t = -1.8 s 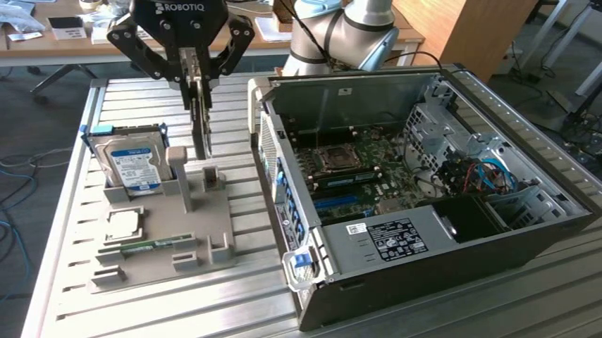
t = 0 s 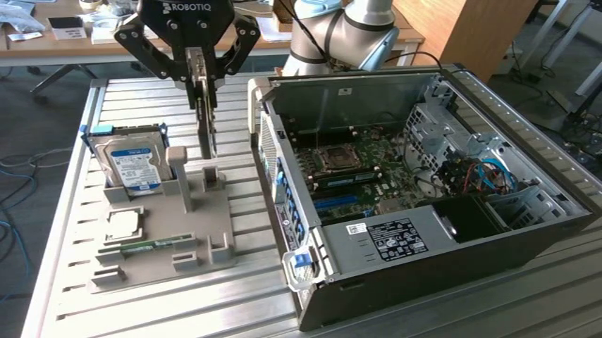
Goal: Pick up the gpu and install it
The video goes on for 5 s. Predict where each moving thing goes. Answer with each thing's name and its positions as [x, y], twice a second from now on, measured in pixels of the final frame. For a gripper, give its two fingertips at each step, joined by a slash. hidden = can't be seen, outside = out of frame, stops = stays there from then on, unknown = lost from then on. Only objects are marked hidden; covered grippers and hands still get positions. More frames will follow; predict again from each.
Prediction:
graphics card: [204, 109] [204, 109] [205, 109] [207, 108] [214, 108] [224, 107] [240, 106] [256, 105] [272, 104] [288, 103] [304, 102]
black Robotiq gripper: [198, 110]/[212, 109] [198, 110]/[212, 109] [198, 110]/[212, 109] [200, 110]/[214, 109] [207, 109]/[221, 108] [217, 108]/[231, 107] [233, 106]/[246, 106] [248, 105]/[262, 104] [264, 104]/[278, 103] [280, 103]/[293, 102] [296, 101]/[309, 100]

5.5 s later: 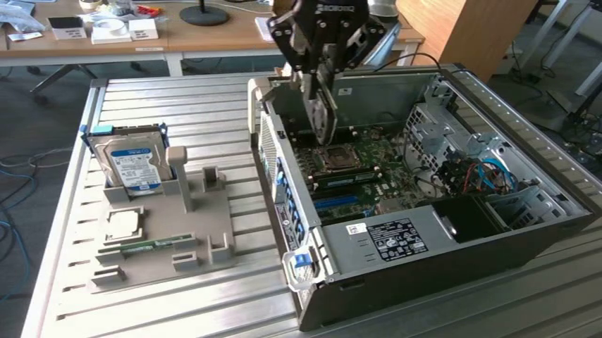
graphics card: [320, 101] [332, 100] [346, 99] [356, 98] [368, 97] [379, 96] [388, 94] [395, 94] [406, 93] [415, 92] [422, 91]
black Robotiq gripper: [313, 100]/[325, 99] [326, 98]/[338, 98] [340, 97]/[352, 96] [351, 96]/[363, 95] [363, 95]/[374, 94] [374, 95]/[386, 94] [384, 94]/[395, 93] [391, 93]/[403, 92] [402, 92]/[413, 91] [412, 92]/[422, 91] [419, 91]/[429, 91]

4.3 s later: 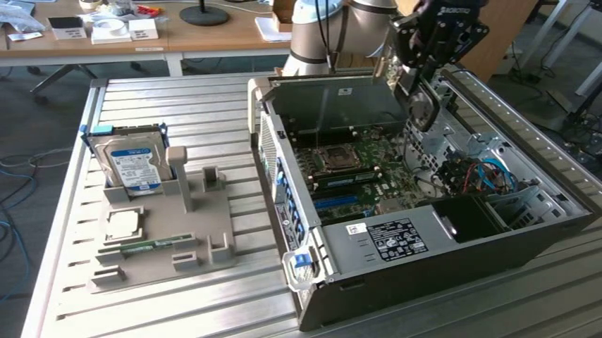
graphics card: [412, 92] [419, 91] [426, 90] [430, 90] [434, 89] [440, 88] [447, 88] [452, 87] stops
black Robotiq gripper: [409, 92]/[420, 91] [416, 92]/[427, 91] [423, 91]/[434, 90] [427, 91]/[438, 90] [431, 91]/[442, 90] [438, 90]/[449, 89] [445, 90]/[455, 89] [451, 89]/[461, 88] stops

